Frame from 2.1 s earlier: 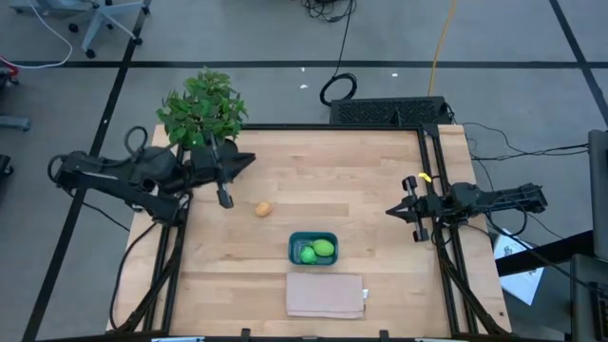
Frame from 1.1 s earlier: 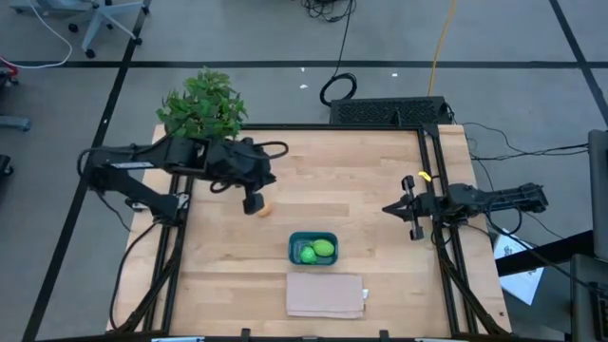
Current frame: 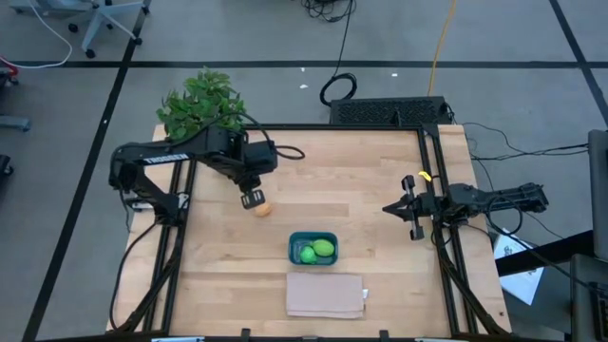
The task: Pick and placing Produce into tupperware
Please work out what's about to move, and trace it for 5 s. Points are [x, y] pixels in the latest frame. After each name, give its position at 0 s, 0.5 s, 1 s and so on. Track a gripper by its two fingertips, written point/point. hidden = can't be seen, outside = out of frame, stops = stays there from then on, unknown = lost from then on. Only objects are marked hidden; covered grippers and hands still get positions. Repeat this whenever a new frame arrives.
robot's left gripper: [255, 182]/[256, 184] [255, 179]/[257, 187] [253, 174]/[258, 193] [257, 180]/[260, 198] [261, 189]/[263, 205] [260, 193]/[263, 208] [261, 195]/[265, 210] [262, 195]/[266, 210] [265, 197]/[268, 211] stops

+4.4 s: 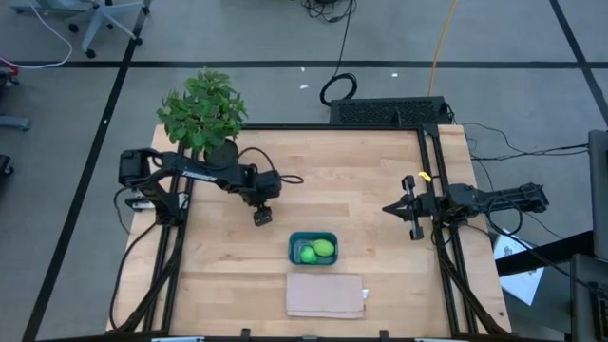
robot's left gripper: [263, 200]/[267, 214] [264, 200]/[266, 212] [264, 200]/[266, 209] [262, 196]/[263, 206] [279, 190]/[279, 200] [283, 196]/[283, 207] [278, 199]/[278, 210] [291, 204]/[291, 215] [310, 216]/[310, 227] [310, 226]/[312, 237] [309, 235]/[310, 246]

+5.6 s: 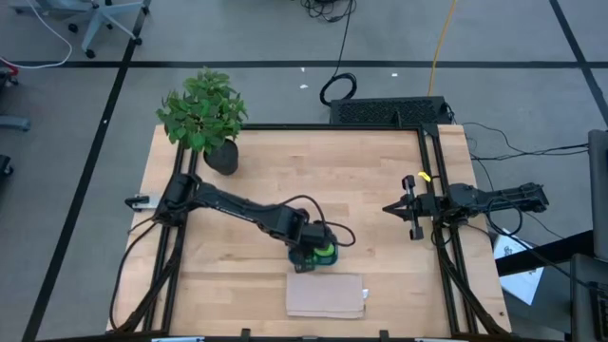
robot's left gripper: [309, 239]/[311, 249] [309, 239]/[310, 250] [308, 239]/[310, 249] [307, 240]/[309, 251] [307, 242]/[308, 253] [307, 244]/[307, 255] [307, 245]/[308, 257] [306, 246]/[306, 259] [309, 242]/[308, 252] [292, 230]/[292, 231] [277, 217]/[277, 217]

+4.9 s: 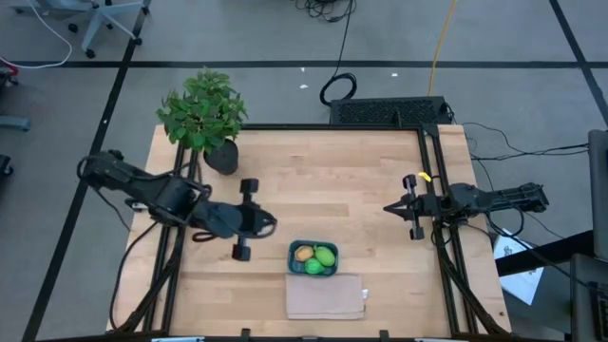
robot's left gripper: [278, 222]/[278, 222] [269, 208]/[269, 208] [253, 199]/[253, 199] [247, 202]/[247, 202] [245, 213]/[245, 213] [241, 205]/[241, 205] [236, 206]/[236, 206] stops

